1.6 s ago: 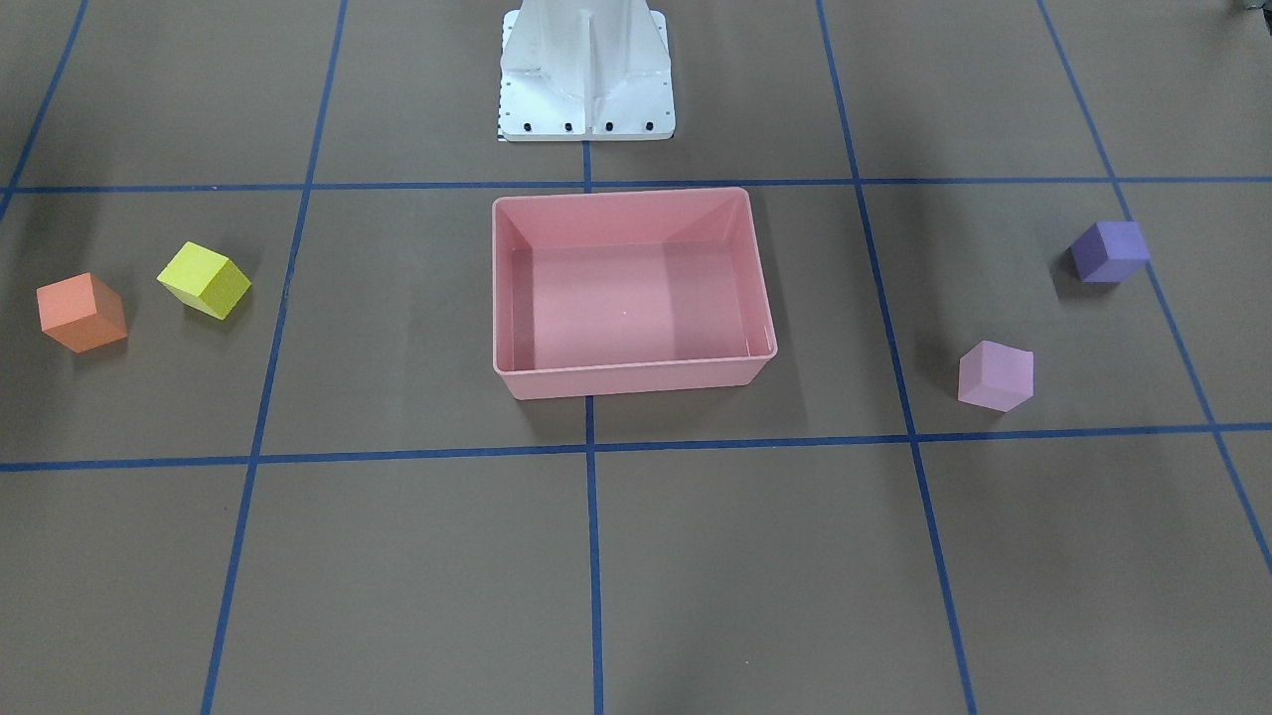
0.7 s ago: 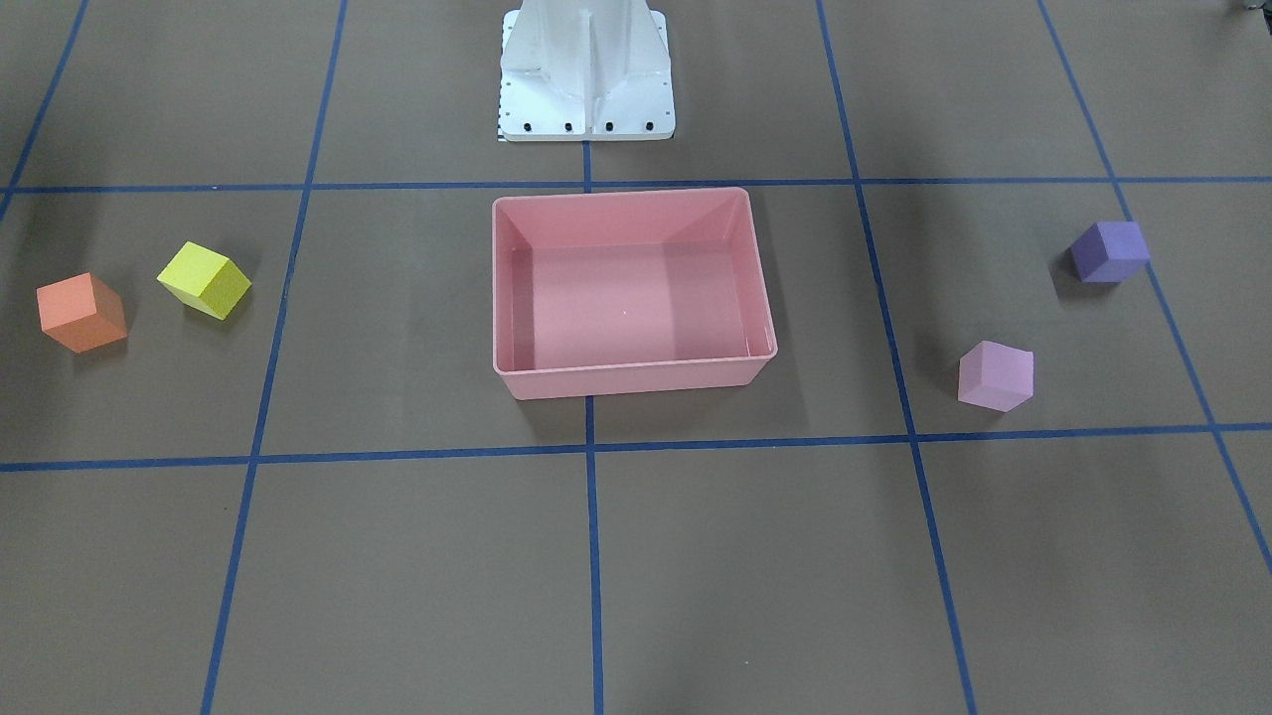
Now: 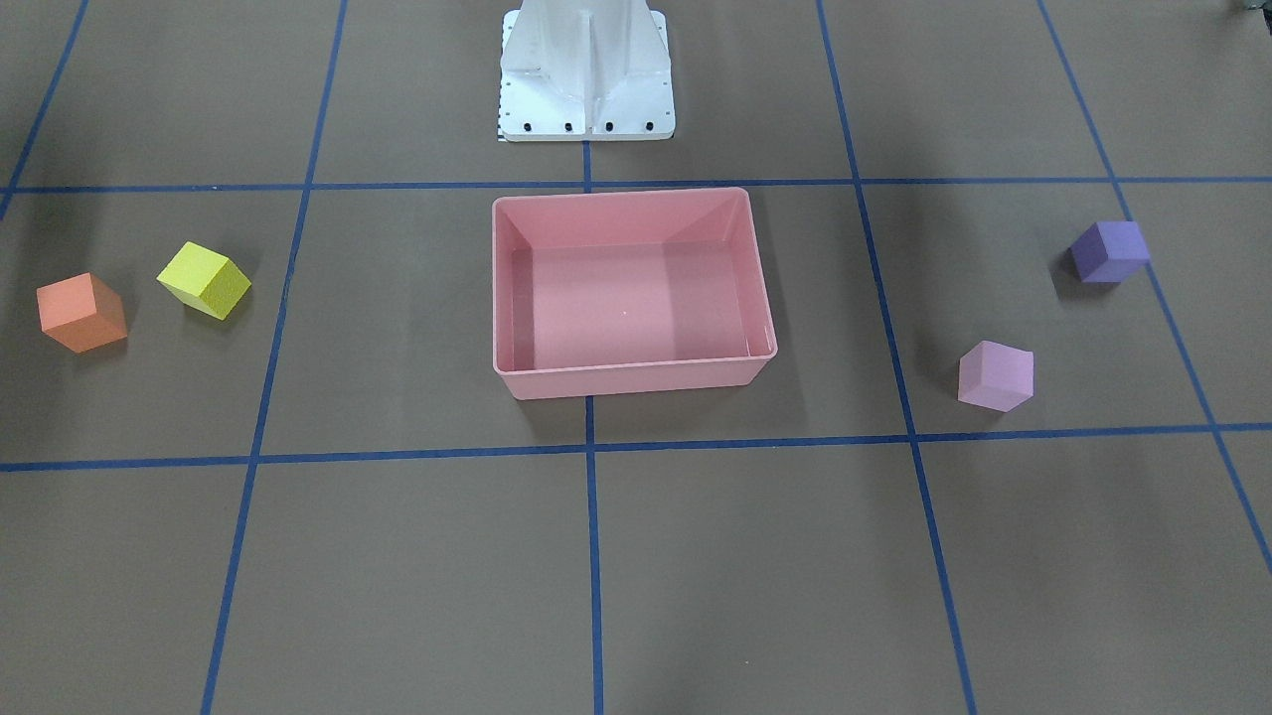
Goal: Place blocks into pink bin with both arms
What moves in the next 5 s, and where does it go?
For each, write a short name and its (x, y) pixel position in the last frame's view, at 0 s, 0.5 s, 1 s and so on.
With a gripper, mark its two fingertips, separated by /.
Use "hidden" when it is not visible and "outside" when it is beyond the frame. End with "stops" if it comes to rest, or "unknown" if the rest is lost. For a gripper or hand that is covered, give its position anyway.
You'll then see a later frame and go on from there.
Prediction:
light pink block: (996, 375) (996, 375) (996, 375) (996, 375) (996, 375) (996, 375) (997, 376) (999, 376) (1001, 377) (1000, 362) (985, 340)
robot's left gripper: outside outside (1227, 294)/(1152, 281) (1131, 326)/(1055, 310) (1084, 357)/(1009, 343) (1073, 379)/(1000, 365) (1047, 381)/(976, 367) (1043, 384)/(973, 371) (1032, 393)/(968, 379) (1008, 380)/(963, 371) (1012, 350)/(962, 345)

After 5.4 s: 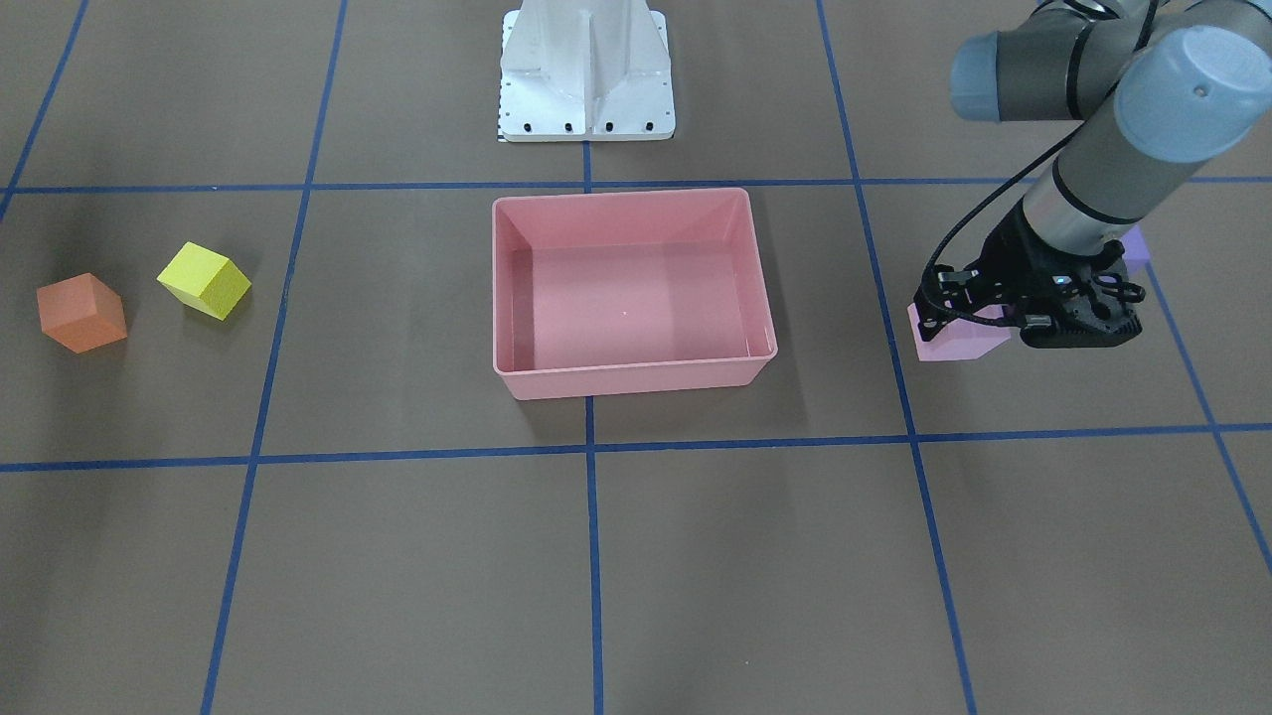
light pink block: (958, 324) (830, 296) (716, 272) (700, 268) (675, 265) (651, 262) (618, 276) (586, 292) (568, 300) stops
orange block: (82, 312) (82, 312) (82, 312) (81, 312) (81, 313) (80, 314) (69, 312) (58, 309) (128, 290) (286, 252) (445, 214)
robot's left gripper: (976, 335)/(924, 335) (840, 304)/(788, 310) (736, 272)/(684, 281) (724, 270)/(672, 278) (707, 267)/(656, 275) (679, 254)/(620, 263) (678, 247)/(603, 256) (715, 247)/(637, 252) (899, 256)/(820, 252) (1074, 246)/(993, 237) (1169, 222)/(1094, 214)
robot's right gripper: outside (42, 316)/outside (84, 304)/(5, 326) (109, 300)/(34, 322) (115, 301)/(41, 322) (111, 305)/(56, 321) (108, 306)/(59, 321) (77, 298)/(28, 315) (136, 279)/(81, 296) (327, 230)/(267, 240) (489, 201)/(432, 205)

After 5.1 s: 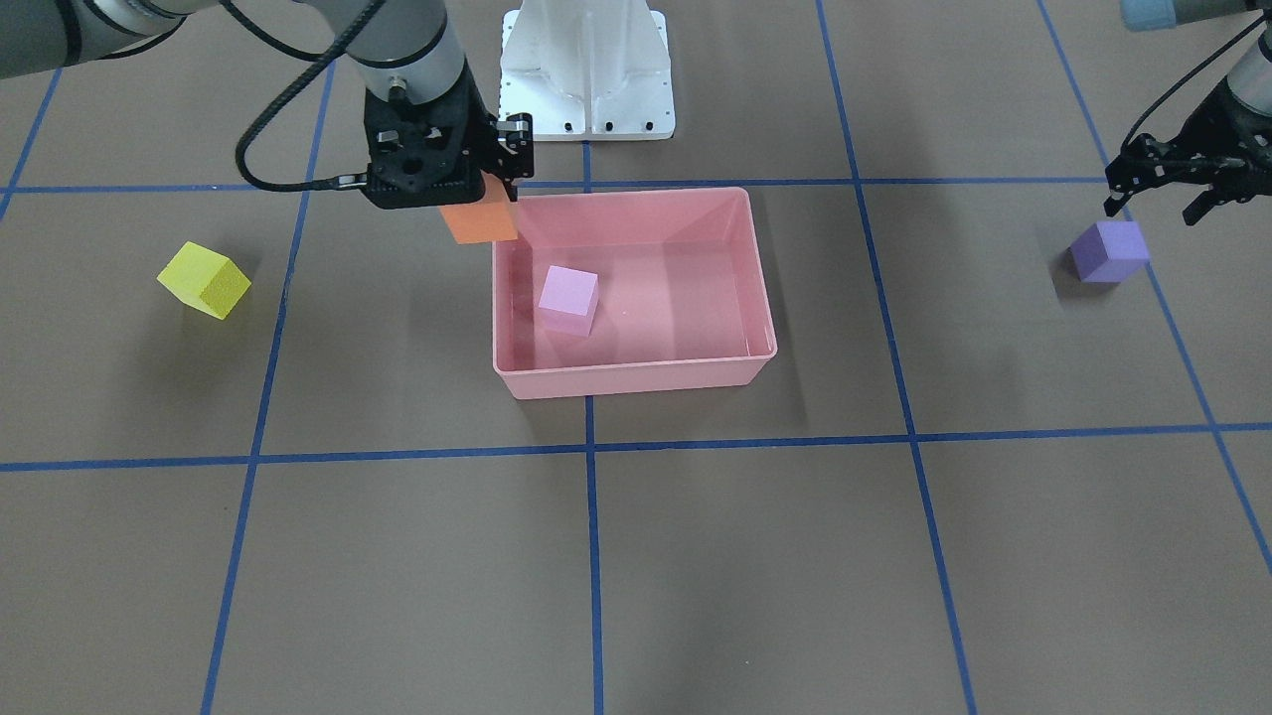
orange block: (477, 207) (516, 215) (551, 223) (555, 224) (565, 226) (593, 230) (621, 235) (650, 240) (643, 247) stops
purple block: (1109, 252) (1109, 252) (1109, 252) (1109, 252) (1109, 252) (1109, 252) (1109, 252) (1109, 252) (1106, 235) (1084, 220) (946, 220)
robot's left gripper: (1182, 222)/(1108, 213) (1201, 243)/(1134, 239) (1192, 257)/(1132, 257) (1170, 263)/(1110, 264) (1156, 261)/(1094, 261) (1152, 257)/(1091, 257) (1149, 250)/(1088, 250) (1142, 249)/(1090, 249) (1129, 248)/(1094, 249) (1125, 217)/(1089, 219) (1037, 211)/(998, 219)
robot's right gripper: (512, 199)/(455, 204) (573, 215)/(519, 219) (582, 216)/(529, 220) (586, 215)/(533, 220) (592, 218)/(540, 224) (620, 224)/(569, 231) (646, 228)/(599, 237) (677, 236)/(627, 244) (698, 226)/(626, 238) (672, 237)/(596, 245) (525, 269)/(443, 269)

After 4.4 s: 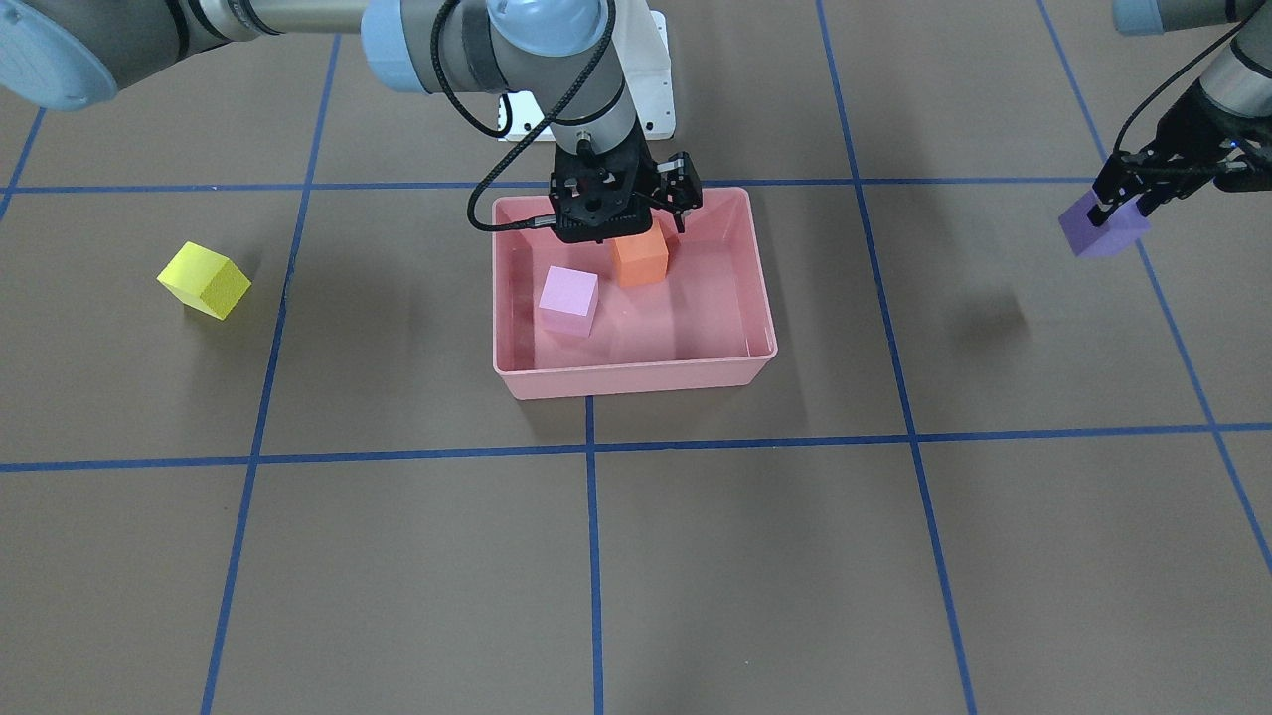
purple block: (1103, 220) (965, 220) (827, 220) (779, 224) (745, 227) (715, 235) (699, 261) (688, 280) stops
robot's left gripper: (1127, 222)/(1092, 224) (1063, 211)/(1024, 217) (854, 213)/(816, 224) (783, 222)/(744, 234) (748, 224)/(708, 235) (740, 224)/(700, 234) (729, 232)/(684, 243) (734, 233)/(665, 249) stops
robot's right gripper: (682, 232)/(607, 242) (552, 266)/(471, 264) (374, 294)/(286, 303) (240, 299)/(154, 308) (216, 287)/(134, 319) (218, 271)/(149, 320) (222, 268)/(159, 319) (222, 270)/(160, 320) (233, 263)/(175, 312) (230, 255)/(174, 302) (229, 257)/(175, 300)

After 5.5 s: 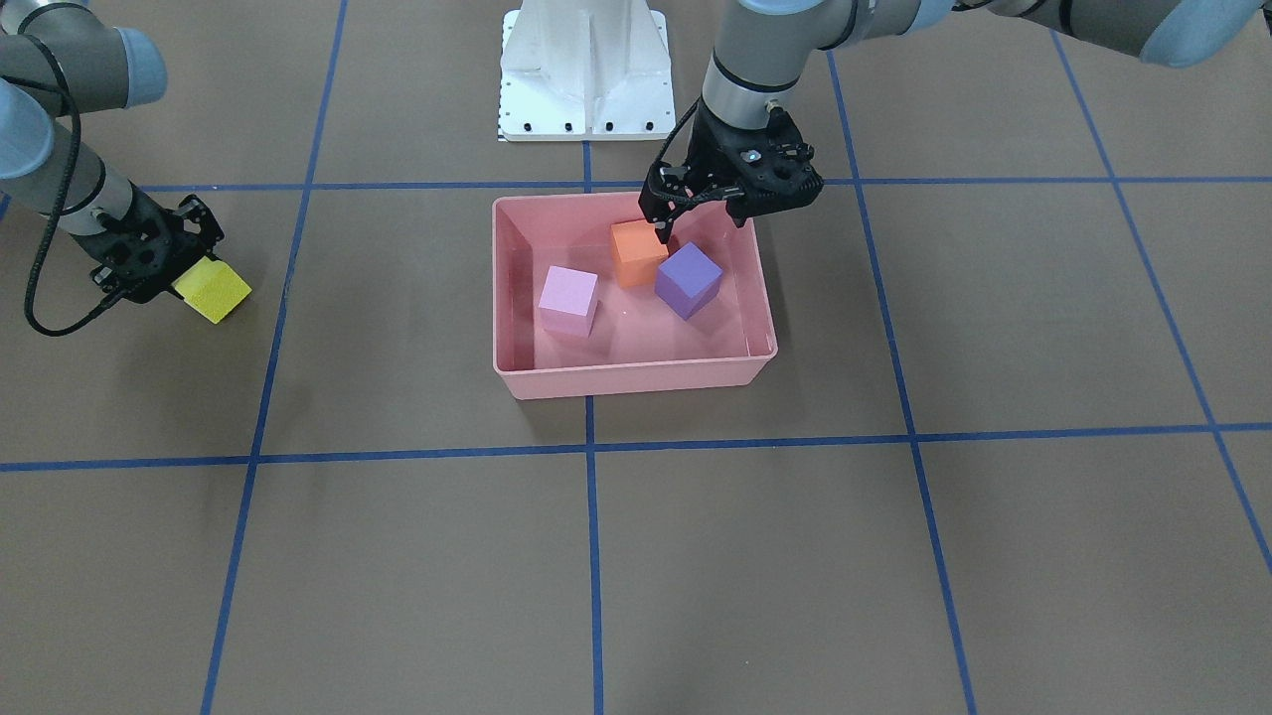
yellow block: (207, 284) (278, 268) (363, 249) (541, 210) (552, 230) (561, 247) stops
robot's left gripper: (733, 227)/(664, 242) (815, 221)/(739, 229) (940, 248)/(861, 249) (997, 265)/(918, 263) (1003, 269)/(924, 268) (1008, 271)/(929, 271) (1033, 291)/(953, 296) (1180, 299)/(1090, 293) outside/(1215, 293) outside/(1263, 284) outside
robot's right gripper: (219, 267)/(185, 295) (217, 259)/(177, 288) (401, 230)/(354, 248) (568, 198)/(521, 207) (597, 202)/(547, 211) (590, 206)/(512, 216) (423, 223)/(335, 228) (196, 245)/(94, 256) outside outside outside

